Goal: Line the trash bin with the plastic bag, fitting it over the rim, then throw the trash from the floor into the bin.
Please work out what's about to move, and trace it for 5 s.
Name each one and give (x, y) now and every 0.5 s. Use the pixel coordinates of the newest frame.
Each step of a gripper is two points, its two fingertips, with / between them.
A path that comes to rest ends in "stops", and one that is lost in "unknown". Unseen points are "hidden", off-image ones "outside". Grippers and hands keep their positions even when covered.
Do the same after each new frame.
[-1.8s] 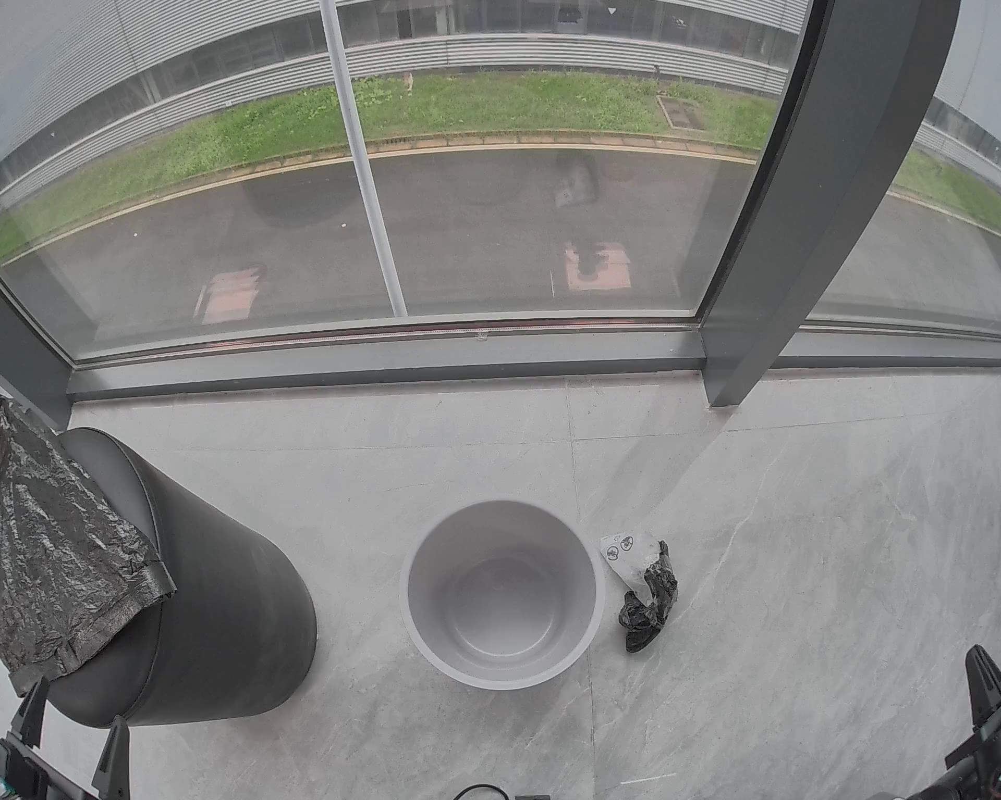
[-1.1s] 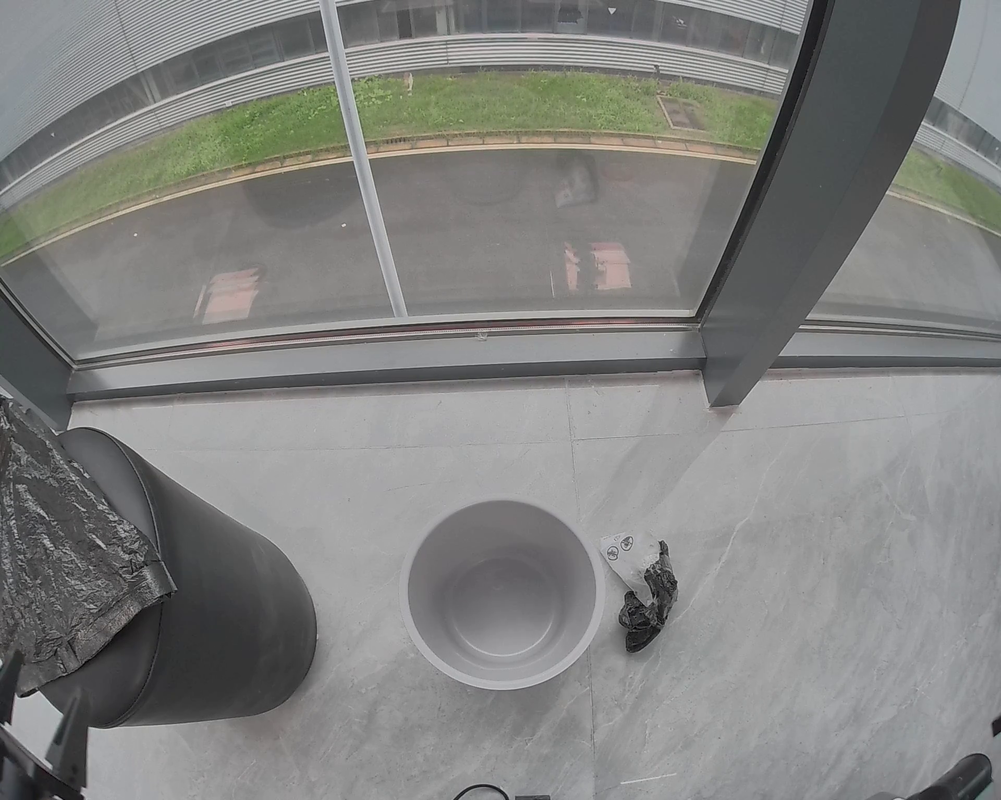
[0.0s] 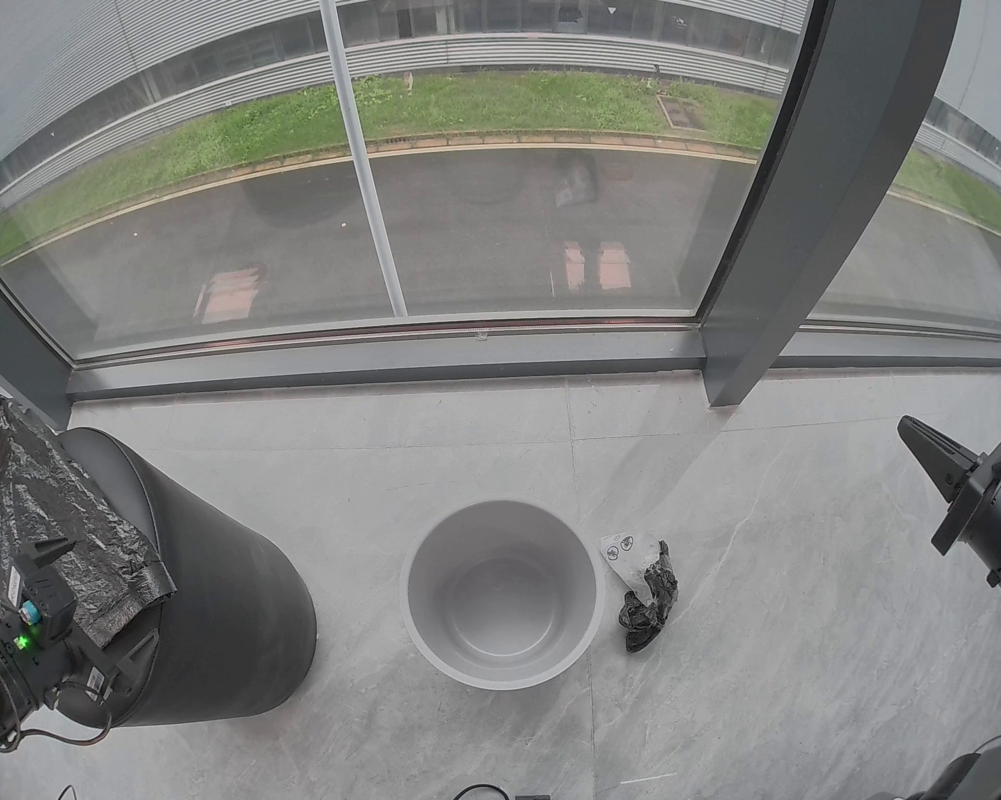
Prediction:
black plastic bin liner: (66, 547) (66, 547) (66, 547) (62, 544) (56, 537) (73, 525) (124, 505) (226, 439) (367, 345) (366, 297) (375, 300)
robot's left gripper: (80, 547)/(156, 632) (94, 543)/(167, 620) (94, 534)/(167, 608) (94, 524)/(157, 585) (125, 561)/(129, 564) (139, 484)/(142, 484) (211, 410)/(213, 407) (304, 280)/(306, 276) (359, 167)/(362, 161) (369, 152)/(372, 145) (353, 138)/(356, 132)
robot's right gripper: (905, 422)/(907, 422) (898, 428)/(901, 426) (899, 426)/(902, 425) (902, 424)/(904, 423) (908, 420)/(910, 419) (908, 430)/(910, 429) (887, 463)/(889, 461) (787, 495)/(791, 493) (576, 508)/(650, 465) (449, 467)/(558, 417) (426, 479)/(527, 434)

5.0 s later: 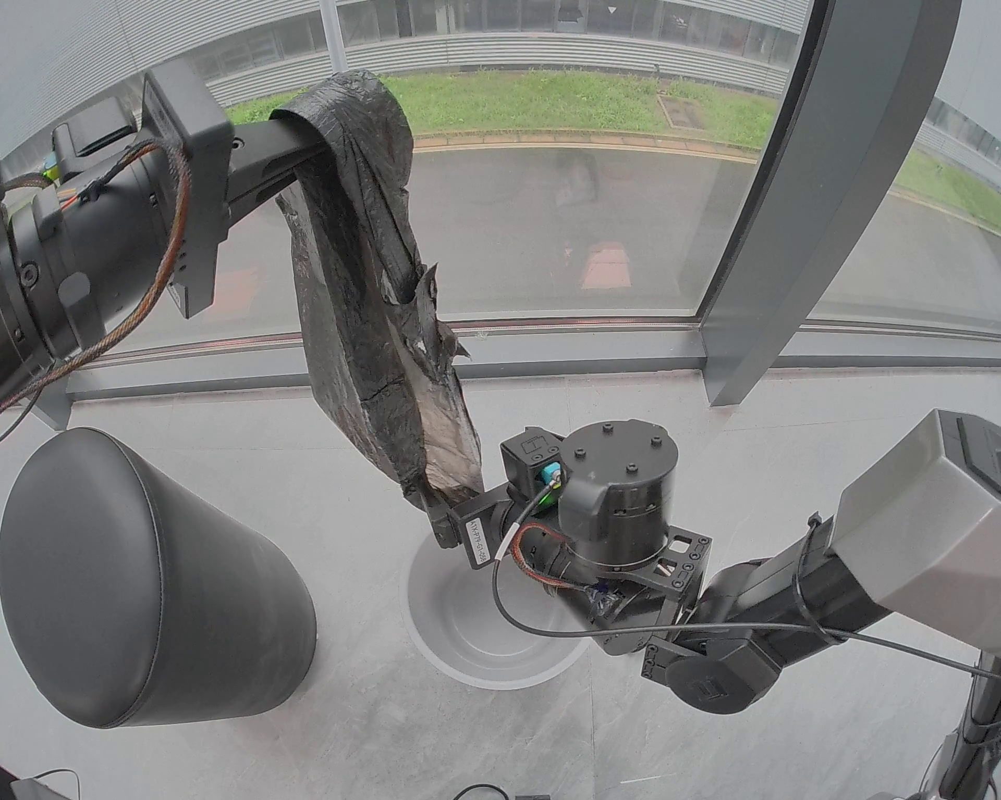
black plastic bin liner: (375, 300) (381, 296) (394, 294) (408, 326) (424, 428) (461, 566) (466, 597) (468, 606) (467, 602) (477, 591) (485, 585)
robot's left gripper: (353, 138)/(356, 132) (350, 138)/(353, 131) (349, 140)/(352, 133) (346, 165)/(349, 158) (332, 270)/(335, 265) (345, 443)/(349, 440) (348, 514)/(351, 511) (359, 538)/(363, 536) (366, 553)/(369, 550) (385, 545)/(388, 543) (395, 541)/(398, 539)
robot's right gripper: (426, 479)/(527, 434) (449, 473)/(544, 433) (493, 459)/(501, 456) (493, 492)/(498, 490) (510, 600)/(514, 597) (525, 652)/(529, 649) (517, 672)/(521, 669) (482, 655)/(486, 653) (466, 650)/(469, 648) (490, 616)/(493, 615) (503, 578)/(506, 577)

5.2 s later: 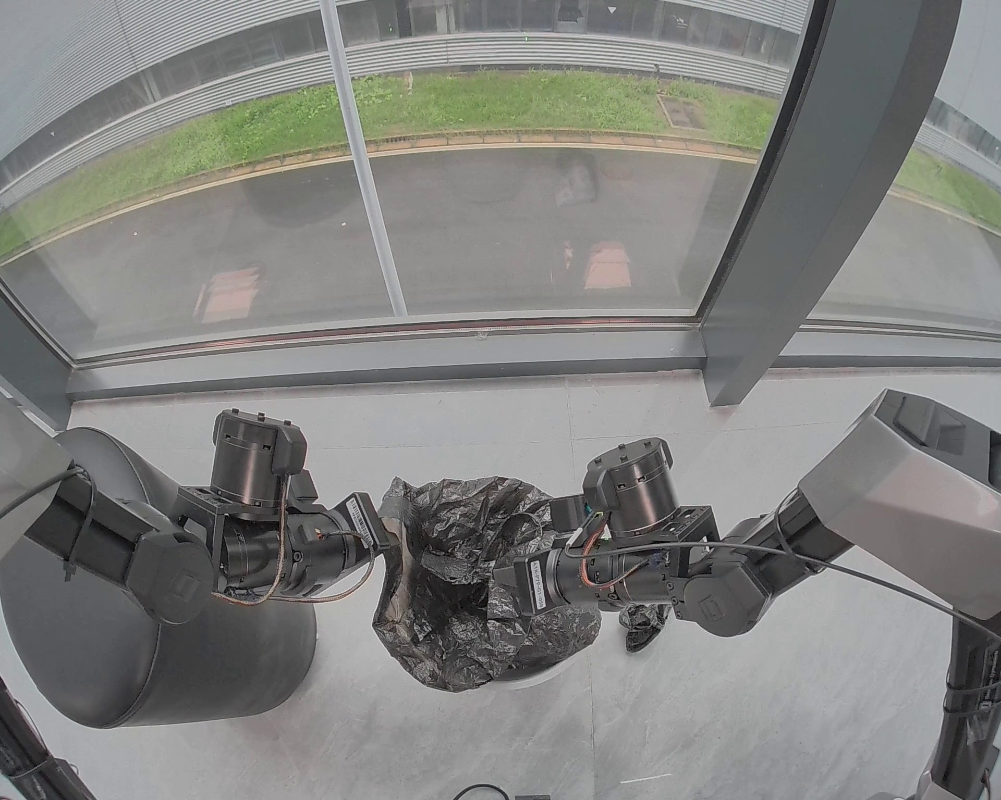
black plastic bin liner: (485, 583) (491, 593) (498, 603) (502, 605) (505, 606) (505, 607) (502, 609) (499, 611) (498, 611) (497, 611) (499, 602)
robot's left gripper: (396, 546)/(399, 544) (395, 572)/(398, 570) (400, 586)/(403, 584) (406, 592)/(409, 590) (399, 594)/(402, 592) (394, 594)/(397, 592) (395, 592)/(398, 590) (395, 586)/(398, 584) (397, 576)/(400, 575) stops
robot's right gripper: (498, 573)/(501, 572) (535, 624)/(538, 623) (575, 630)/(578, 629) (608, 613)/(611, 612) (621, 604)/(624, 603) (594, 609)/(656, 583) (552, 580)/(622, 539) (475, 608)/(539, 550) (469, 621)/(526, 565) (467, 605)/(524, 555) (484, 560)/(550, 515)

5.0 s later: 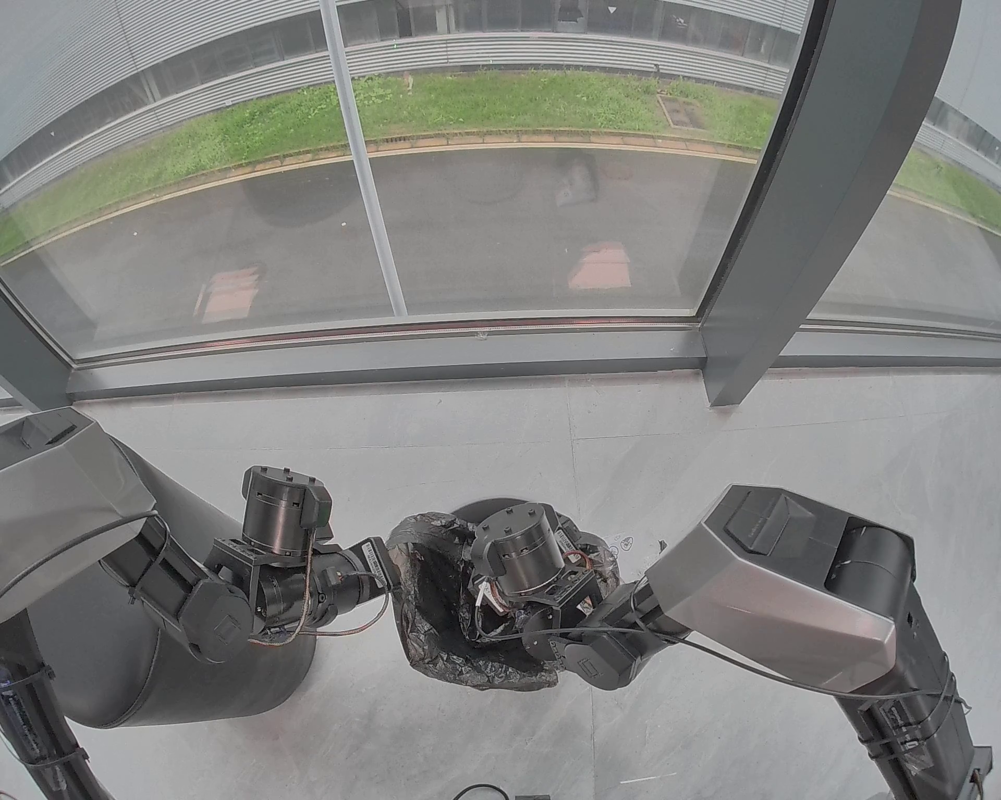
black plastic bin liner: (499, 602) (496, 594) (496, 580) (493, 577) (493, 578) (499, 581) (505, 583) stops
robot's left gripper: (397, 575)/(400, 574) (393, 570)/(396, 569) (396, 553)/(399, 552) (380, 547)/(383, 546) (384, 537)/(387, 536) (388, 558)/(390, 556) (363, 568)/(414, 550) (352, 569)/(411, 549) (315, 517)/(379, 495) (211, 496)/(274, 476) (69, 580)/(113, 594)
robot's right gripper: (484, 560)/(550, 515) (509, 516)/(584, 475) (513, 475)/(590, 440) (505, 472)/(579, 438) (506, 476)/(578, 444) (505, 469)/(578, 438) (503, 459)/(579, 428) (509, 456)/(587, 425) (548, 417)/(637, 386) (584, 463)/(676, 422) (613, 470)/(700, 436)

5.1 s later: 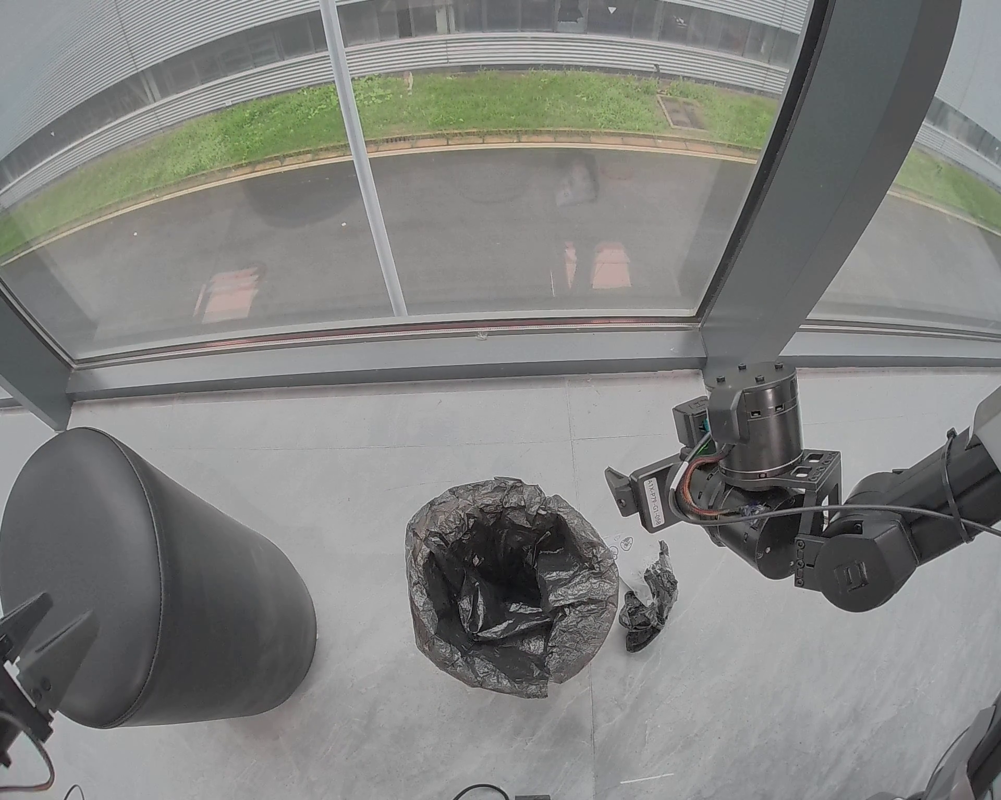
robot's left gripper: (51, 604)/(94, 623) (21, 673)/(61, 697) (32, 689)/(76, 707) (38, 703)/(85, 711) (21, 672)/(75, 685) (42, 684)/(104, 705) (59, 686)/(131, 728) stops
robot's right gripper: (612, 471)/(699, 437) (600, 486)/(690, 452) (604, 481)/(696, 450) (601, 485)/(692, 455) (606, 477)/(696, 449) (624, 450)/(710, 427) (610, 438)/(694, 417) (596, 407)/(671, 394) (583, 415)/(650, 401) (598, 521)/(656, 498) (618, 580)/(672, 556)

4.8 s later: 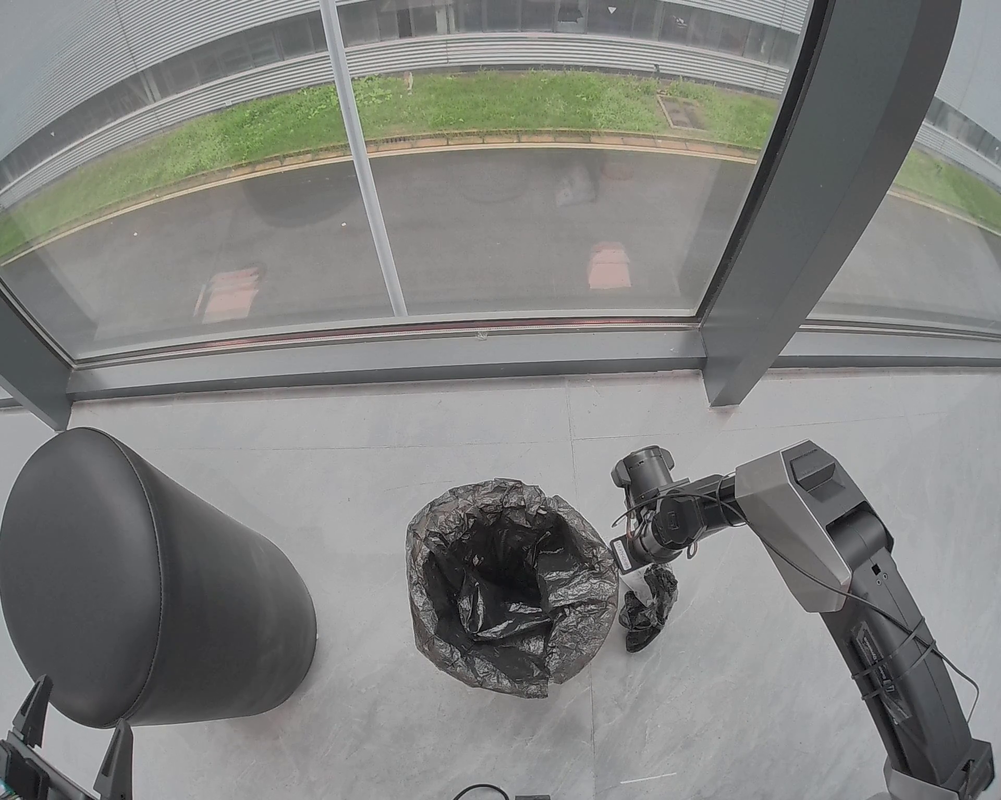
crumpled black and white plastic trash: (643, 589) (643, 590) (648, 592) (654, 591) (655, 584) (654, 580) (652, 566) (651, 494) (637, 406) (526, 449) (471, 517)
robot's right gripper: (611, 565)/(667, 541) (622, 607)/(675, 583) (639, 651)/(691, 628) (637, 613)/(692, 595) (635, 595)/(691, 579) (665, 586)/(669, 585) (667, 567)/(671, 566) (680, 496)/(684, 494) (670, 409)/(674, 406) (573, 398)/(578, 394) (497, 501)/(502, 495)

